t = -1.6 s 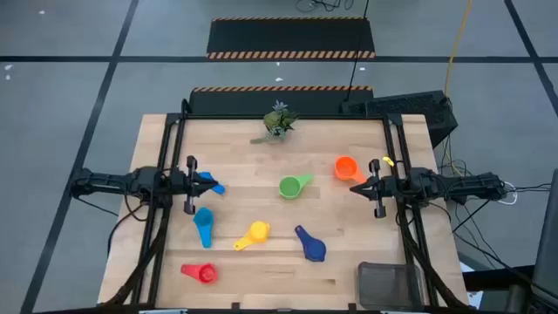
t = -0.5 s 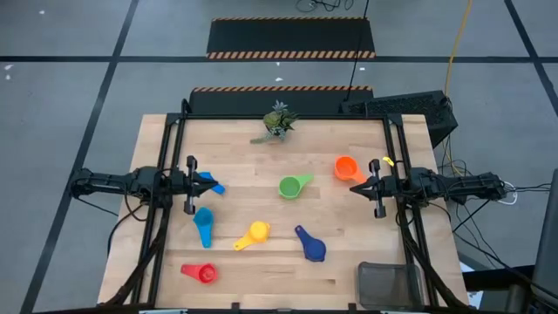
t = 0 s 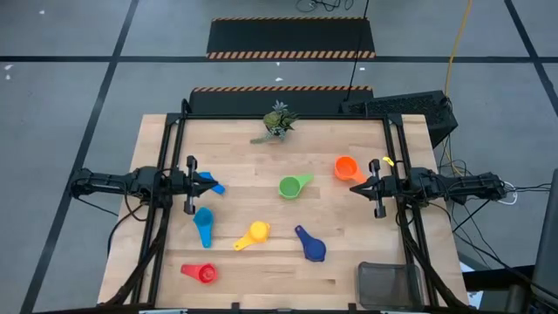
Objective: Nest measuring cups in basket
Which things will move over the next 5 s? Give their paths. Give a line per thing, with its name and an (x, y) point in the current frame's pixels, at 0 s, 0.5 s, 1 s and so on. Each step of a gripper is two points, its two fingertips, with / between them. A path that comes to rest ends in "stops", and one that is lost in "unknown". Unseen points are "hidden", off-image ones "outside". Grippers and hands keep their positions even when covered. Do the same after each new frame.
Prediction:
robot's left gripper: (218, 183)/(218, 185) (218, 183)/(218, 185) (218, 183)/(218, 185) (218, 183)/(218, 185) (218, 184)/(218, 185) (216, 181)/(216, 182) (215, 173)/(215, 174) (213, 162)/(213, 163) (224, 166)/(224, 168) (233, 185)/(232, 186) (234, 185)/(234, 187)
robot's right gripper: (348, 192)/(348, 192) (348, 192)/(348, 192) (348, 192)/(348, 192) (348, 192)/(348, 192) (348, 192)/(348, 192) (348, 192)/(348, 192) (348, 192)/(348, 192) (348, 192)/(348, 192) (348, 192)/(348, 192) (354, 188)/(354, 188) (357, 179)/(357, 179)

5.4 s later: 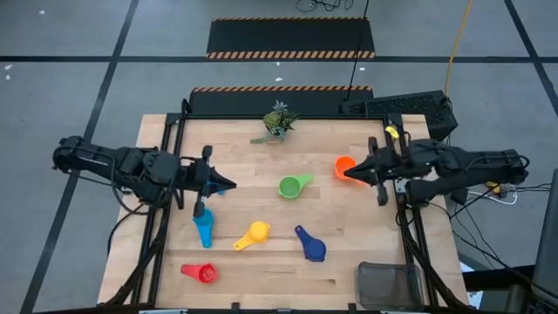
robot's left gripper: (238, 184)/(238, 186) (255, 188)/(255, 190) (270, 196)/(270, 197) (279, 199)/(279, 203) (277, 189)/(275, 198) (281, 187)/(278, 194) (281, 185)/(279, 190) (280, 189)/(280, 190) (280, 191)/(280, 191) (284, 194)/(284, 194) (283, 201)/(283, 201)
robot's right gripper: (342, 177)/(342, 177) (322, 175)/(322, 175) (310, 183)/(310, 183) (306, 187)/(306, 187) (306, 188)/(306, 188) (308, 191)/(308, 191) (309, 191)/(309, 191) (309, 191)/(309, 191) (309, 191)/(309, 191) (310, 189)/(310, 189) (318, 183)/(318, 183)

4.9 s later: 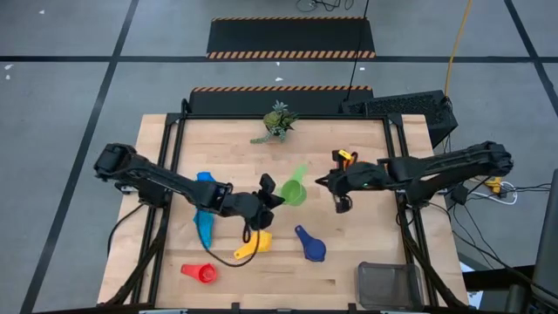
green measuring cup: (294, 188) (295, 201) (290, 208) (292, 212) (292, 213) (292, 213) (293, 211) (299, 191) (311, 174) (324, 167) (337, 159)
robot's left gripper: (284, 200)/(284, 201) (279, 213)/(279, 213) (276, 217)/(276, 217) (277, 221)/(276, 221) (277, 220)/(277, 220) (277, 220)/(277, 221) (278, 215)/(277, 218) (277, 186)/(277, 196) (271, 181)/(273, 193) (268, 187)/(269, 199) (272, 196)/(272, 207)
robot's right gripper: (316, 183)/(316, 183) (315, 182)/(315, 179) (311, 192)/(311, 176) (313, 199)/(313, 184) (309, 199)/(308, 189) (310, 196)/(310, 196) (311, 194)/(311, 194) (322, 178)/(322, 178) (330, 170)/(330, 170) (337, 167)/(337, 167) (347, 164)/(347, 164)

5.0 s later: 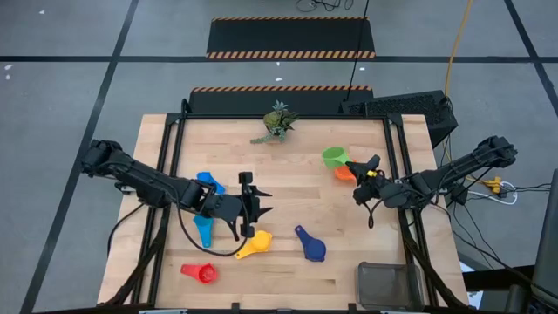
green measuring cup: (337, 159) (343, 159) (344, 160) (345, 160) (347, 165) (350, 169) (349, 169) (342, 170) (333, 167) (324, 164) (319, 161)
orange measuring cup: (349, 170) (349, 170) (349, 170) (349, 170) (349, 170) (348, 170) (346, 173) (340, 173) (333, 171) (325, 169) (319, 167)
robot's right gripper: (347, 164)/(347, 164) (351, 163)/(351, 163) (353, 163)/(353, 163) (353, 164)/(353, 164) (354, 165)/(354, 165) (356, 169)/(356, 169) (355, 170)/(355, 170) (347, 170)/(347, 170) (336, 165)/(336, 165) (327, 158)/(327, 158) (324, 157)/(324, 157)

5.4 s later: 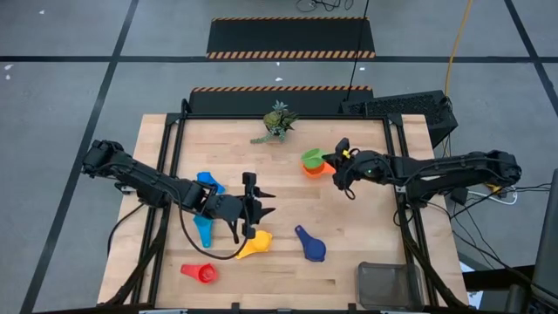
robot's left gripper: (276, 196)/(275, 208) (276, 196)/(276, 208) (278, 196)/(278, 207) (280, 194)/(280, 206) (280, 194)/(280, 206) (280, 194)/(280, 206) (280, 194)/(280, 206) (280, 194)/(280, 206) (278, 192)/(279, 204) (276, 185)/(278, 197) (277, 184)/(278, 196)
robot's right gripper: (322, 158)/(322, 158) (330, 158)/(330, 158) (331, 163)/(331, 163) (331, 166)/(331, 166) (331, 166)/(331, 166) (331, 167)/(331, 167) (331, 170)/(331, 166) (333, 171)/(333, 166) (334, 171)/(335, 165) (338, 167)/(342, 157) (332, 170)/(338, 155)

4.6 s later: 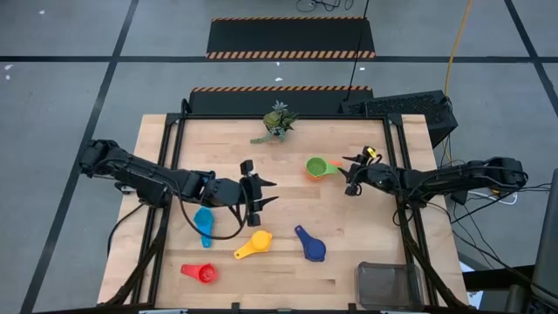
green measuring cup: (321, 167) (321, 167) (321, 167) (321, 167) (321, 167) (320, 164) (318, 159) (312, 161) (308, 164) stops
orange measuring cup: (320, 168) (320, 168) (320, 168) (320, 168) (320, 168) (319, 166) (316, 162) (310, 165) (308, 169) (310, 171) (307, 174)
robot's right gripper: (338, 166)/(342, 157) (330, 169)/(336, 151) (330, 177)/(332, 159) (329, 177)/(330, 161) (332, 174)/(333, 162) (331, 173)/(333, 165) (325, 170)/(329, 164) (316, 167)/(321, 161) (313, 171)/(318, 166) stops

